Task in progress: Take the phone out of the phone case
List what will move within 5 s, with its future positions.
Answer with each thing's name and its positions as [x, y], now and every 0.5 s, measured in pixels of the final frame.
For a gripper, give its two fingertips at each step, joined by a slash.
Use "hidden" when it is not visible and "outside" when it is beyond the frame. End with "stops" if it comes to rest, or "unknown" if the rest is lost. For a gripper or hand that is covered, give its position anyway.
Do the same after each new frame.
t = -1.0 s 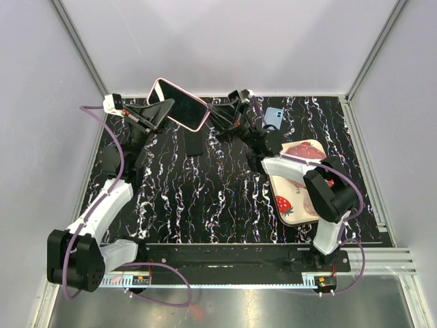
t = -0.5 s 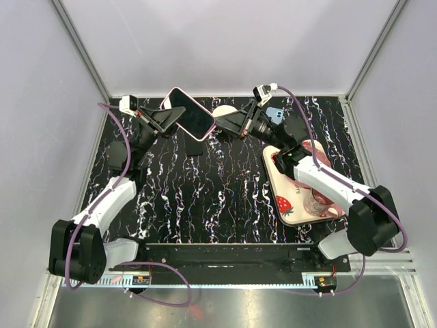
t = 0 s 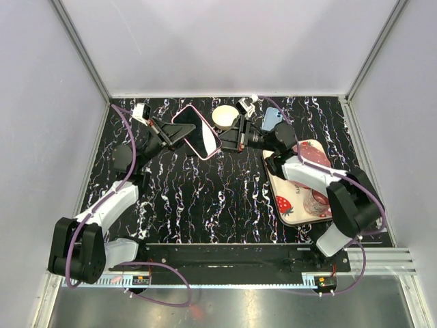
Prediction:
purple phone: [197, 132] [203, 147] [220, 154] [238, 176] [233, 186] [226, 184] [221, 182] stops
pink phone case: [197, 132] [203, 147] [221, 154] [239, 177] [234, 186] [228, 184] [223, 182] stops
robot's left gripper: [197, 126]/[196, 125] [203, 142]/[203, 141] [209, 160]/[214, 157] [202, 164]/[214, 161] [201, 186]/[215, 180] [209, 197]/[224, 191] [213, 192]/[226, 187] [215, 188]/[229, 186] [204, 193]/[220, 190] [207, 192]/[220, 190] [219, 190]/[223, 190]
robot's right gripper: [207, 144]/[207, 145] [213, 158]/[213, 159] [227, 160]/[227, 161] [245, 185]/[247, 185] [235, 193]/[237, 192] [230, 192]/[231, 192] [227, 192]/[229, 192] [231, 191]/[233, 191] [223, 192]/[224, 192] [222, 192]/[223, 192] [226, 192]/[227, 191]

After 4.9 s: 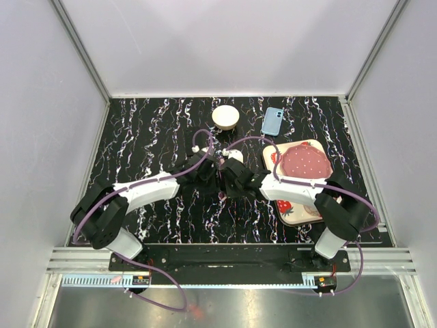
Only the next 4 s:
purple phone: [221, 179] [216, 179] [207, 168] [188, 147] [173, 134] [171, 130] stops
pink phone case: [223, 180] [219, 181] [216, 182] [222, 174] [222, 166] [220, 173] stops
robot's left gripper: [218, 191]/[223, 190] [219, 189]/[219, 189] [207, 182]/[208, 182] [185, 158]/[185, 158] [172, 142]/[172, 142] [169, 132]/[169, 132] [162, 139]/[170, 127] [148, 142]/[161, 132] [156, 184]/[169, 175]
robot's right gripper: [226, 192]/[227, 191] [224, 191]/[225, 191] [222, 193]/[224, 193] [227, 184]/[229, 184] [229, 177]/[230, 177] [216, 177]/[230, 180] [232, 171]/[252, 173] [252, 169]/[275, 172] [254, 174]/[277, 177]

